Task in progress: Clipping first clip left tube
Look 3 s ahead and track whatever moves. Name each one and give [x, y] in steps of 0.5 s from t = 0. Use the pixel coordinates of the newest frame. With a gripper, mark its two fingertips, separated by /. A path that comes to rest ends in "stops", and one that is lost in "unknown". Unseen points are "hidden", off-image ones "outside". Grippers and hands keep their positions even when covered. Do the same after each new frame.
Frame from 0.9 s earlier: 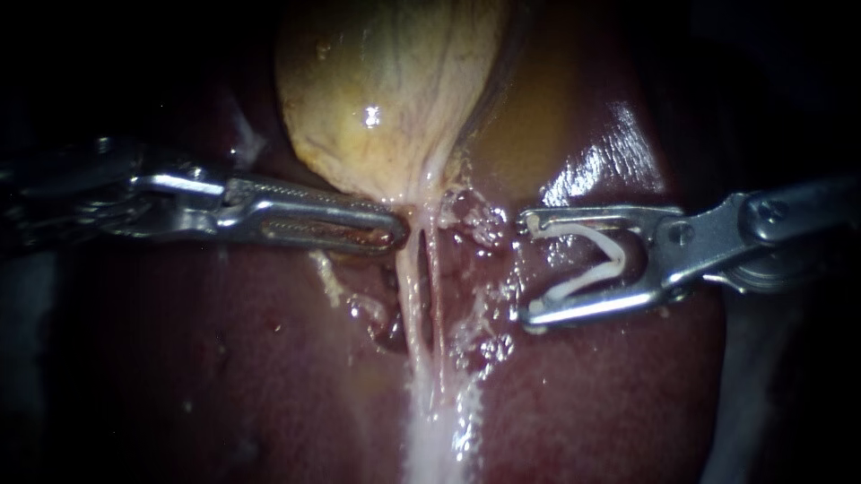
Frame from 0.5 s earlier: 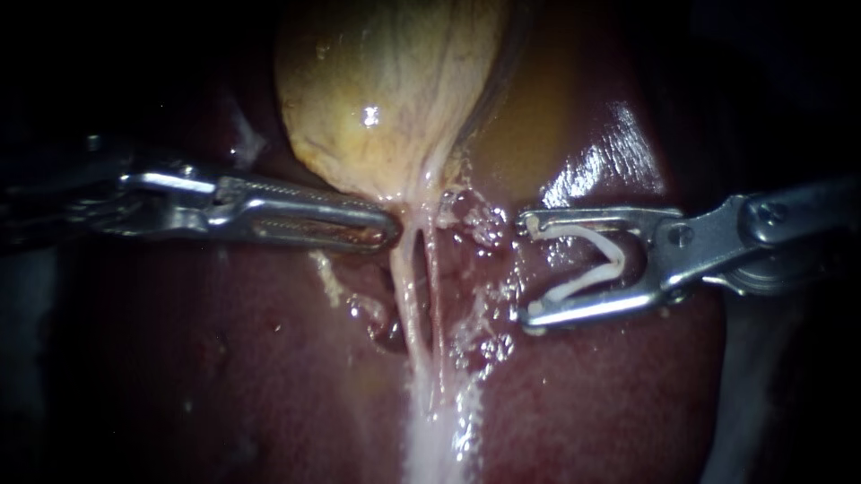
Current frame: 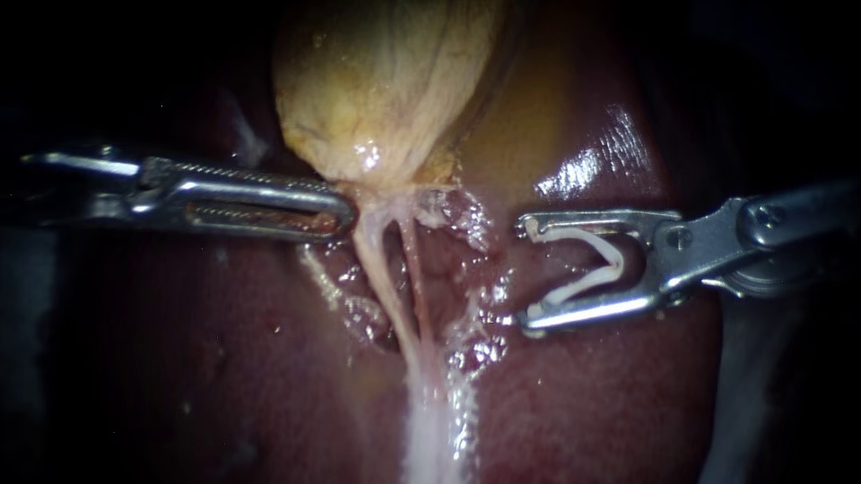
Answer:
white surgical clip: [580, 263] [517, 288] [463, 315] [422, 345] [407, 360] [403, 365] [398, 369]
right gripper: [521, 226]/[521, 324] [462, 252]/[458, 345] [414, 277]/[404, 367] [376, 309]/[370, 395] [359, 333]/[358, 404] [355, 349]/[354, 397] [351, 365]/[350, 389]

